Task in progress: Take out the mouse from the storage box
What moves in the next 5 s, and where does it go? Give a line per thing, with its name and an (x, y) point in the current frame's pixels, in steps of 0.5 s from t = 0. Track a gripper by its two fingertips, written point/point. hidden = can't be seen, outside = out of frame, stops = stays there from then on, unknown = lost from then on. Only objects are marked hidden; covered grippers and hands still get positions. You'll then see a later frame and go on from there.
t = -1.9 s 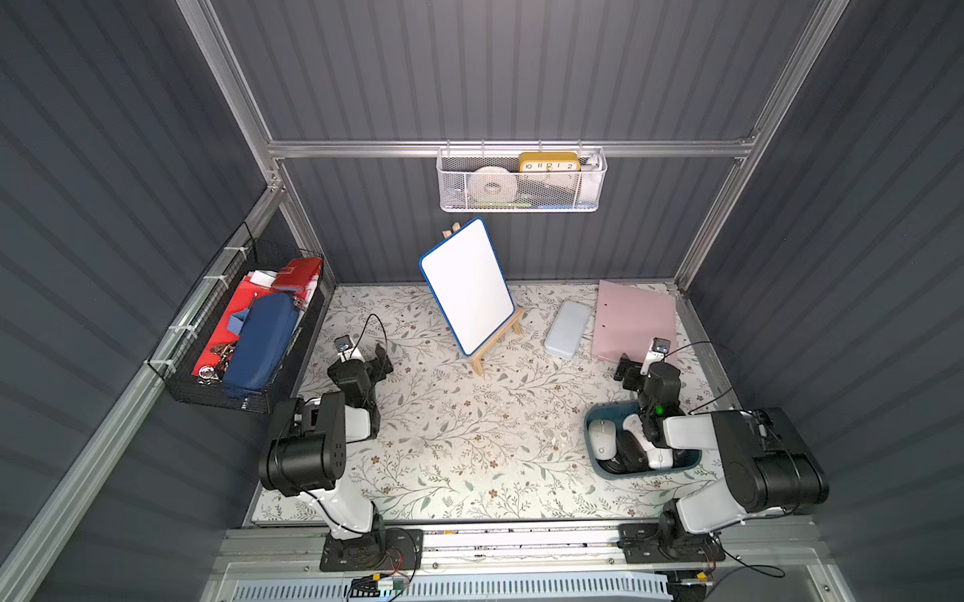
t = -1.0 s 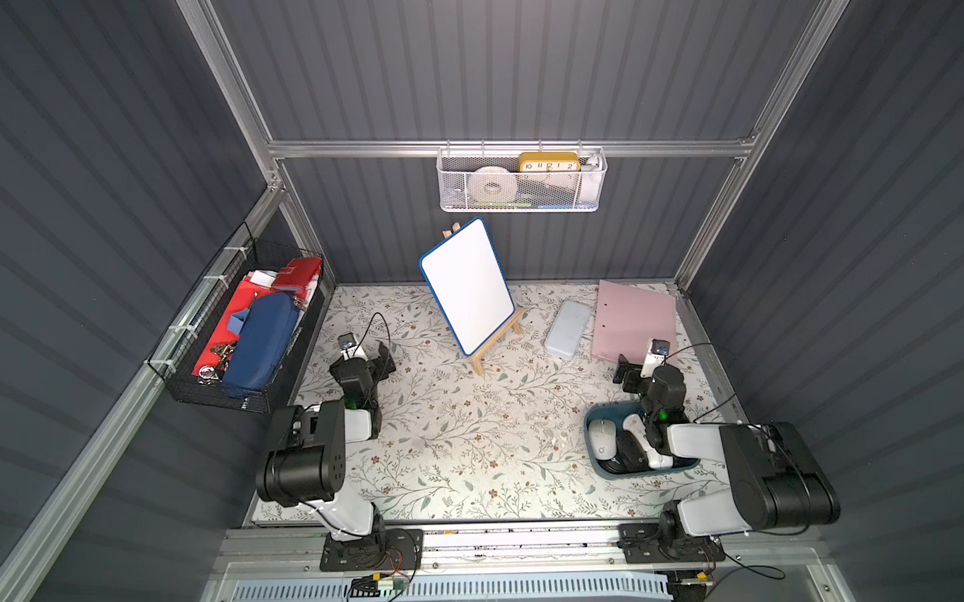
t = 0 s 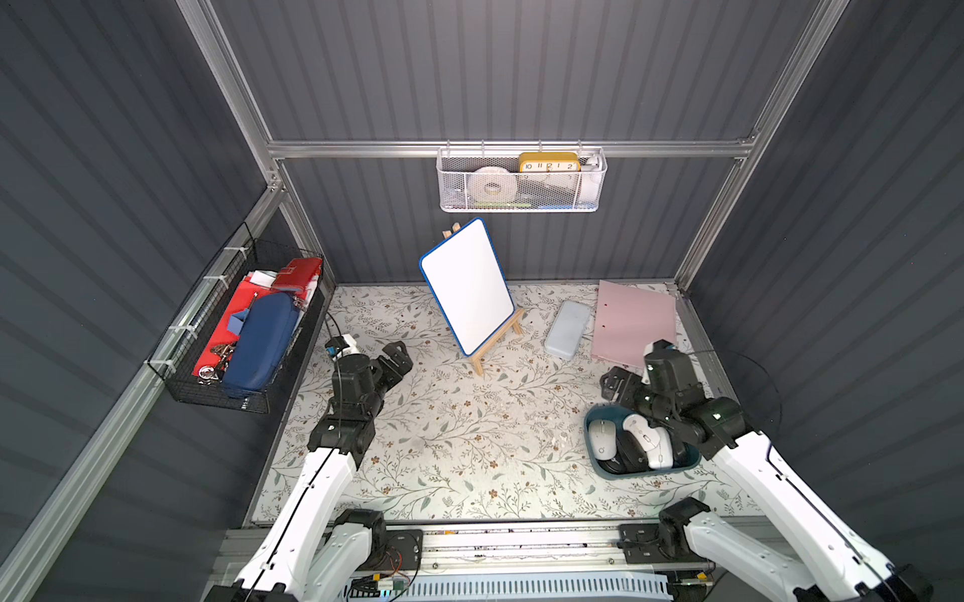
teal storage box: (642, 438) (642, 438) (628, 438) (589, 437) (580, 435) (579, 434) (575, 432) (544, 420) (518, 410) (509, 406) (508, 405)
grey mouse: (602, 438) (602, 438) (589, 438) (550, 437) (542, 435) (541, 434) (539, 432) (510, 422) (487, 412) (479, 406) (477, 405)
rounded white mouse: (637, 430) hidden hidden hidden hidden (579, 425) (574, 423) (546, 411) (522, 402) (513, 399) hidden
flat white mouse: (658, 448) (658, 448) (644, 448) (603, 447) (597, 445) (595, 445) (592, 443) (562, 428) (536, 417) (527, 413) hidden
black mouse: (628, 448) (628, 448) (615, 448) (576, 448) (568, 445) (567, 445) (563, 442) (533, 429) (508, 418) (500, 413) hidden
black mouse: (678, 444) hidden hidden (624, 445) (618, 442) (616, 442) (611, 440) hidden hidden hidden hidden
black mouse: (618, 462) (618, 462) (604, 461) (562, 459) (556, 458) (555, 457) (550, 455) (521, 441) (496, 430) (488, 424) (487, 423)
left gripper: (398, 342)/(411, 364) (446, 375)/(450, 397) (448, 373)/(452, 397) (454, 377)/(458, 401) (497, 386)/(499, 409) (538, 404)/(538, 429) (536, 408)/(533, 430) (506, 402)/(503, 422) (481, 392)/(478, 412) (466, 381)/(465, 402) (452, 380)/(455, 404)
right gripper: (610, 370)/(602, 396) (575, 403)/(571, 433) (538, 410)/(536, 441) (514, 406)/(512, 436) (557, 398)/(553, 423) (590, 401)/(586, 427) (585, 405)/(580, 430) (566, 406)/(563, 432) (540, 409)/(537, 434) (532, 401)/(530, 427) (513, 404)/(514, 431)

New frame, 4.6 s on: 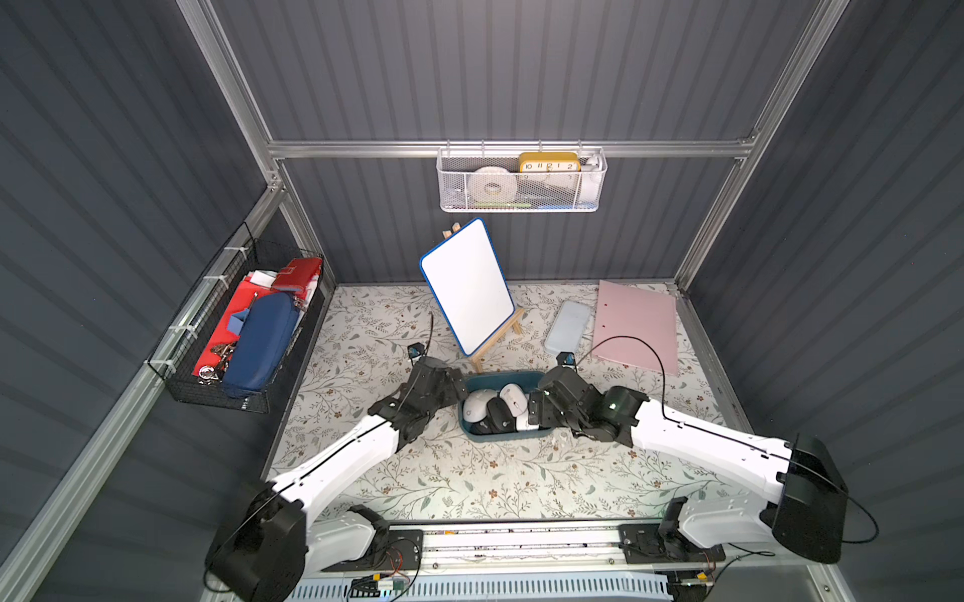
black mouse: (499, 412) hidden hidden hidden hidden hidden hidden hidden hidden (581, 417) (581, 417)
left gripper: (462, 378)/(462, 399) (448, 381)/(453, 406) (436, 384)/(445, 412) (440, 382)/(449, 411) (441, 382)/(450, 411) (441, 382)/(450, 411) (441, 382)/(450, 411) (441, 382)/(450, 411) (442, 383)/(452, 412) (443, 384)/(452, 412) (460, 379)/(467, 407)
right gripper: (532, 397)/(530, 424) (507, 406)/(508, 433) (485, 413)/(488, 440) (484, 410)/(487, 434) (484, 408)/(487, 432) (494, 407)/(499, 433) (525, 419)/(531, 447) (563, 448)/(567, 474) (573, 425)/(576, 451) (567, 407)/(570, 432) (570, 401)/(571, 426)

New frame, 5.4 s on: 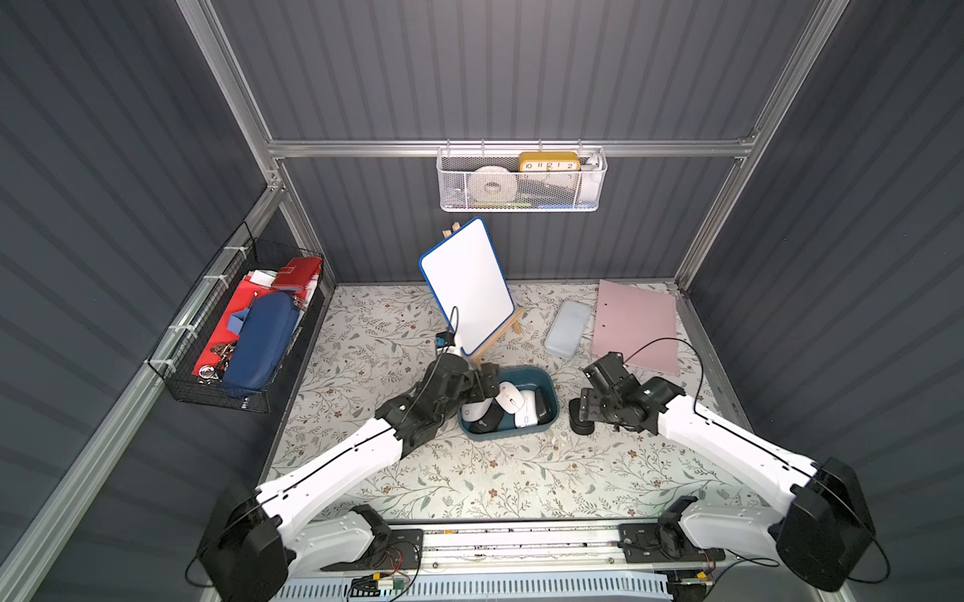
black mouse: (542, 405) hidden hidden hidden hidden hidden (542, 418) (521, 408) (438, 384) (435, 403) (437, 406)
left gripper: (496, 366)/(499, 393) (544, 387)/(544, 412) (548, 391)/(545, 415) (553, 391)/(550, 415) (551, 391)/(548, 415) (539, 391)/(541, 417) (544, 403)/(544, 436) (523, 393)/(524, 426) (431, 370)/(444, 399) (425, 390)/(437, 414) (425, 391)/(434, 417)
right gripper: (583, 393)/(581, 420) (604, 396)/(600, 426) stops

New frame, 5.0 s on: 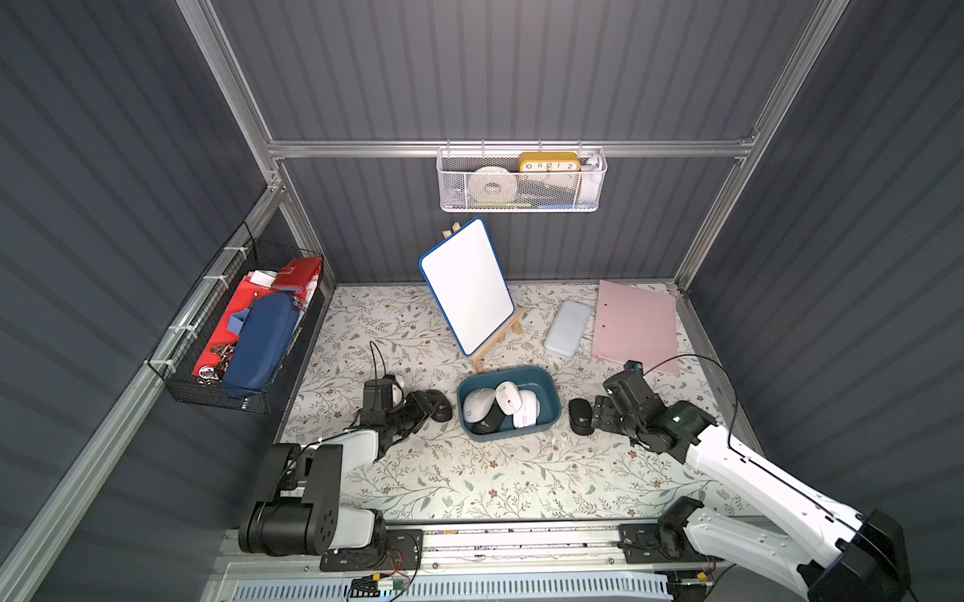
grey mouse: (477, 405) (477, 405) (477, 405) (477, 405) (477, 405) (477, 405) (477, 405) (477, 405) (480, 403) (497, 403) (494, 427)
left gripper: (425, 391)/(434, 417) (419, 384)/(429, 405) (407, 359)/(414, 383) (407, 369)/(414, 395) stops
right gripper: (597, 396)/(592, 427) (589, 394)/(584, 426) (537, 386)/(536, 417) (497, 386)/(500, 416) (474, 393)/(484, 420) (468, 394)/(478, 420) (467, 394)/(478, 420) (468, 394)/(479, 420) (471, 393)/(482, 418) (490, 394)/(497, 420) (486, 425)/(493, 452)

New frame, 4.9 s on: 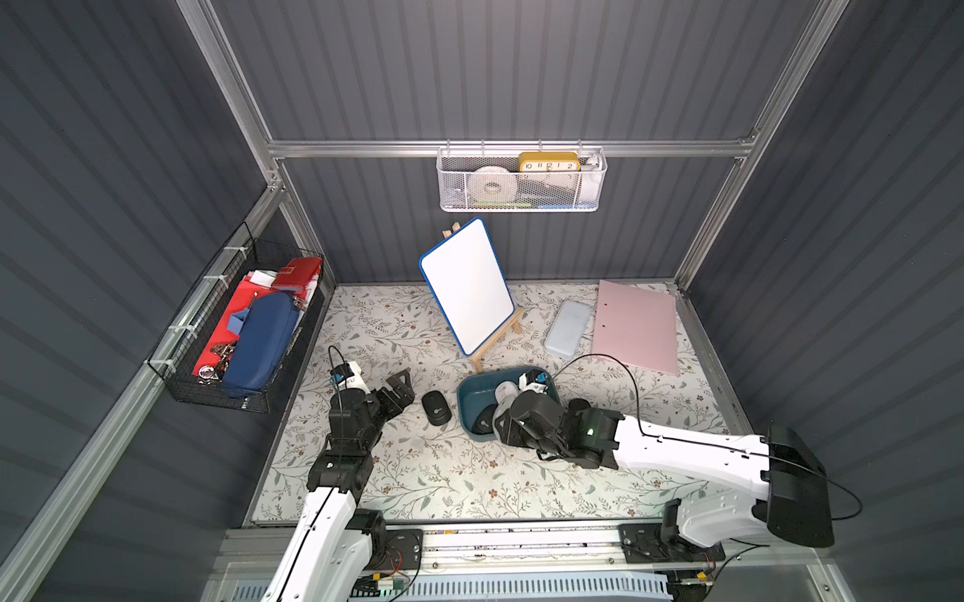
grey mouse: (505, 420) (453, 456) (437, 465) stops
left gripper: (407, 369)/(413, 397) (396, 373)/(407, 405) (393, 373)/(404, 405) (393, 373)/(404, 405) (393, 373)/(404, 405) (394, 375)/(405, 405) (428, 365)/(431, 396) (490, 369)/(496, 395) (517, 379)/(522, 402) (525, 382)/(527, 403) (524, 384)/(526, 405)
right gripper: (497, 417)/(503, 444) (444, 456)/(453, 482) (425, 461)/(434, 486) (423, 459)/(431, 483) (428, 458)/(436, 483) (432, 454)/(438, 480) (495, 428)/(497, 456) (561, 402)/(560, 433) (575, 407)/(574, 437) stops

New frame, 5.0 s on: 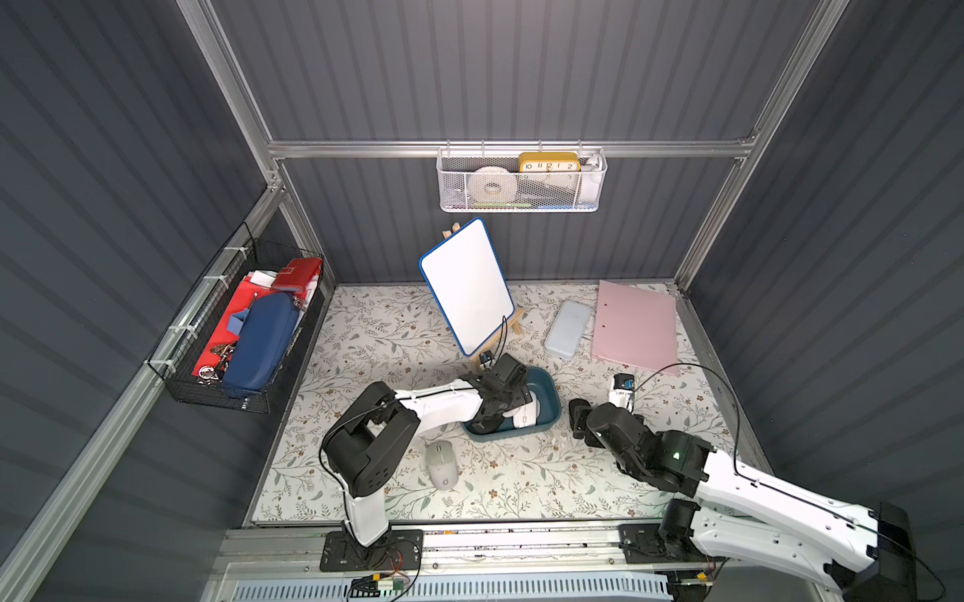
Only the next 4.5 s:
left gripper: (524, 384)/(526, 405) (521, 384)/(523, 405) (519, 382)/(521, 404) (529, 386)/(527, 411) (553, 402)/(544, 432) (564, 451)/(554, 475) (545, 473)/(538, 495) (539, 477)/(532, 501) (532, 473)/(525, 497) (491, 445)/(493, 471)
right gripper: (575, 408)/(575, 438) (575, 408)/(575, 438) (574, 408)/(574, 438) (581, 410)/(581, 439) (591, 407)/(589, 437) (602, 406)/(598, 438) (604, 406)/(600, 438) (595, 408)/(592, 439) (592, 406)/(589, 437) (573, 402)/(570, 431)

